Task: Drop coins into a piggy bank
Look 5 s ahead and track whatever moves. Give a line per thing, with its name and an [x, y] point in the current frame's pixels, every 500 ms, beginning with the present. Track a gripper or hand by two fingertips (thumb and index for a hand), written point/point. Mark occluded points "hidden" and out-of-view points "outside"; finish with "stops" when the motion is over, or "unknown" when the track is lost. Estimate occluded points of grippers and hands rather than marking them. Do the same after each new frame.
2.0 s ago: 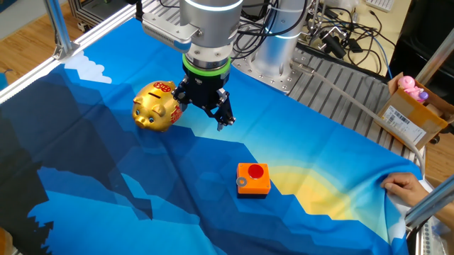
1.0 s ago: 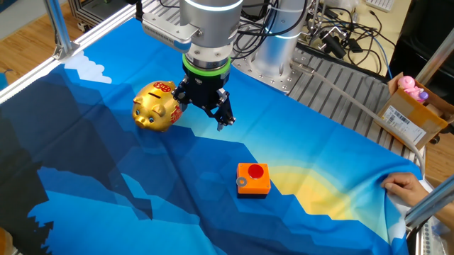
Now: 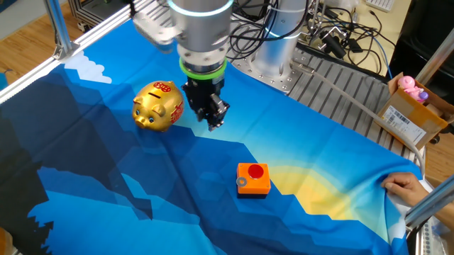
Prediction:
gripper: [213, 130]/[201, 119] [212, 136]/[211, 135] [212, 154]/[212, 154] [211, 163]/[211, 163] [219, 169]/[219, 169] [219, 176]/[219, 176] stops

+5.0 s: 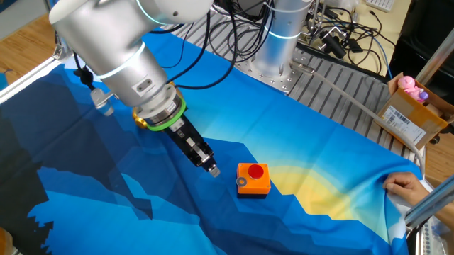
gripper: [217, 174]/[217, 174] [217, 175]/[217, 175] [217, 175]/[217, 175] [222, 177]/[218, 174] [228, 175]/[223, 172] [238, 173]/[233, 171] stops

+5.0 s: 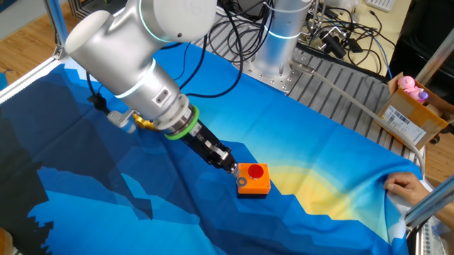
gray metal ring coin: [241, 181] [241, 181] [241, 181] [241, 181] [241, 181] [242, 182] [243, 183] [243, 181] [235, 177] [232, 161] [228, 152]
human hand on the right: [387, 186]/[384, 186] [387, 186]/[384, 186] [387, 186]/[384, 186] [387, 186]/[384, 186] [387, 186]/[384, 187] [387, 186]/[384, 187] [387, 186]/[384, 187] [387, 186]/[384, 187] [386, 187]/[383, 188] [388, 192]/[384, 190] [339, 172]/[334, 166]
gripper: [239, 176]/[235, 173] [239, 180]/[234, 178] [242, 183]/[237, 180] [240, 186]/[235, 183] [242, 186]/[237, 183] [242, 186]/[238, 184] [241, 186]/[240, 185] [239, 186]/[239, 186] [231, 180]/[230, 179] [228, 163]/[228, 162] [217, 152]/[217, 151]

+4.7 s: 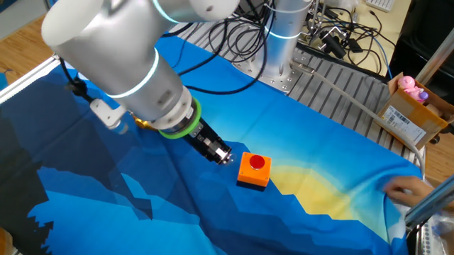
gray metal ring coin: [231, 157] [225, 148] [219, 138] [216, 132] [219, 127] [220, 123] [216, 118] [212, 113] [208, 110] [206, 109] [205, 107]
golden piggy bank: [157, 106] [157, 106] [157, 106] [158, 107] [163, 110] [165, 112] [166, 112] [167, 112] [179, 115] [187, 119] [184, 118]
human hand on the right: [388, 193]/[384, 190] [307, 157]/[301, 150] [226, 121]/[217, 110] [179, 99]/[169, 86] [186, 99]/[175, 86] [186, 100]/[175, 86] [167, 103]/[158, 89] [159, 110]/[148, 93] [184, 124]/[163, 96] [200, 134]/[182, 95] [196, 137]/[186, 94]
gripper: [228, 163]/[228, 162] [217, 152]/[217, 151] [211, 143]/[211, 143] [209, 134]/[209, 133] [212, 130]/[212, 130] [215, 123]/[215, 123] [215, 120]/[215, 120] [205, 111]/[205, 111] [200, 109]/[201, 108] [198, 108]/[198, 108] [197, 105]/[197, 105]

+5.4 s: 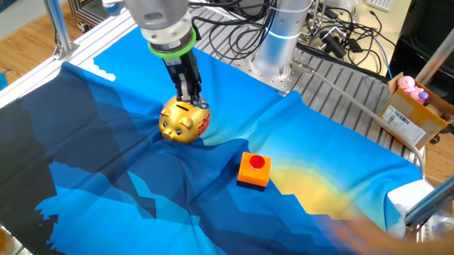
gray metal ring coin: [204, 106] [204, 106] [201, 106] [191, 101] [184, 99] [181, 102] [181, 106] stops
gripper: [197, 105]/[197, 104] [197, 105]/[197, 104] [190, 102]/[190, 101] [182, 97]/[182, 97] [180, 98]/[180, 98] [178, 103]/[178, 102] stops

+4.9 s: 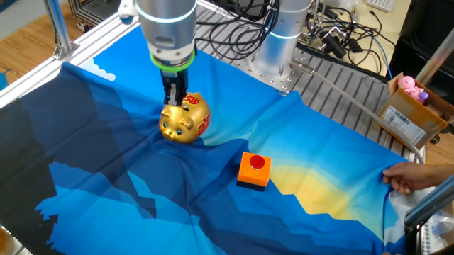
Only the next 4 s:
gripper: [179, 104]/[179, 103] [178, 105]/[178, 105] [178, 105]/[178, 105] [178, 105]/[178, 105] [178, 105]/[178, 105] [177, 111]/[179, 100] [180, 108]/[180, 103] [192, 114]/[192, 114] [218, 118]/[218, 118]

